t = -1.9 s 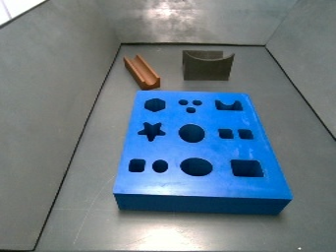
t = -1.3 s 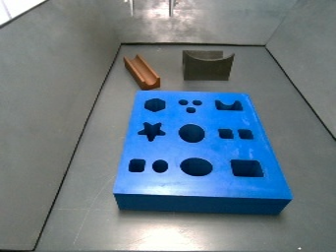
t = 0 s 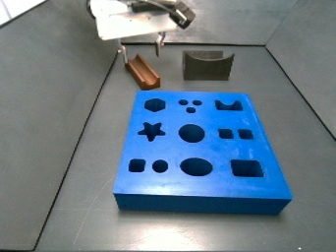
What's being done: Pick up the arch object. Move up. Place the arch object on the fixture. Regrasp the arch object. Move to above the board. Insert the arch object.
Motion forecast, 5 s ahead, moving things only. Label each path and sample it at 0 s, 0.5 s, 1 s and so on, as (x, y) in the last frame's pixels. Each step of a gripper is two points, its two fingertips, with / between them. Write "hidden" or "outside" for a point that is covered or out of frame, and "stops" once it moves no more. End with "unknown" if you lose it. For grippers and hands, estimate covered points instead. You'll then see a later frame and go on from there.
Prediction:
brown arch block: (143, 72) (143, 72) (143, 72) (144, 72) (144, 68) (144, 57) (143, 43) (143, 28) (143, 13) (153, 7) (170, 8)
gripper: (157, 57)/(129, 62) (152, 67)/(125, 73) (145, 68)/(133, 71) (147, 68)/(135, 71) (147, 65)/(135, 68) (145, 52)/(133, 55) (145, 41)/(132, 43) (144, 23)/(130, 25) (143, 3)/(129, 6) (160, 4)/(143, 6) (180, 5)/(163, 6)

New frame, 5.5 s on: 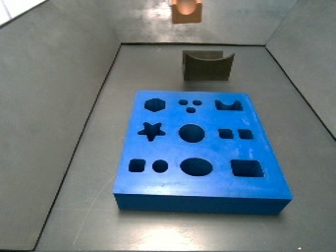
brown arch block: (186, 8) (201, 1) (208, 4) (212, 14) (211, 39) (211, 51) (211, 54) stops
gripper: (195, 5)/(177, 6) (205, 5)/(189, 6) (216, 4)/(201, 4) (215, 28)/(201, 28) (214, 55)/(201, 55) (215, 61)/(201, 61) (226, 50)/(196, 50) (231, 25)/(198, 25) (241, 4)/(204, 2) outside outside

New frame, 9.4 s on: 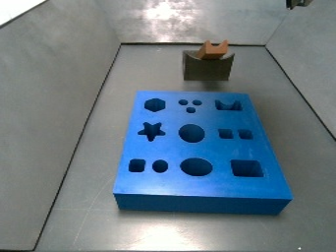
brown arch block: (211, 54) (211, 54) (211, 54) (211, 54) (210, 44) (213, 26) (212, 7) hidden hidden hidden (160, 0)
gripper: outside outside (232, 24)/(196, 22) (229, 46)/(196, 46) (221, 45)/(206, 45) (224, 25)/(208, 23) outside outside outside outside outside

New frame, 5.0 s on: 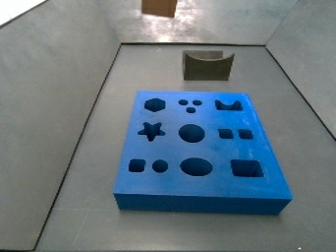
brown arch block: (160, 0) (157, 2) (165, 3) (179, 2) (190, 5) (200, 8) (208, 7) (217, 13) (224, 20) (229, 28) (233, 35)

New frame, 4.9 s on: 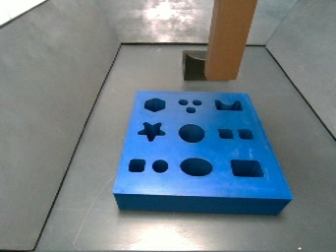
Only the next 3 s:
brown arch block: (233, 34) (236, 39) (239, 44) (242, 49) (244, 56) (249, 59) (248, 60)
gripper: outside (251, 7)/(225, 8) (254, 16)/(228, 17) (256, 27)/(231, 27) (258, 37)/(234, 38) (263, 39)/(240, 39) (259, 45)/(236, 44)

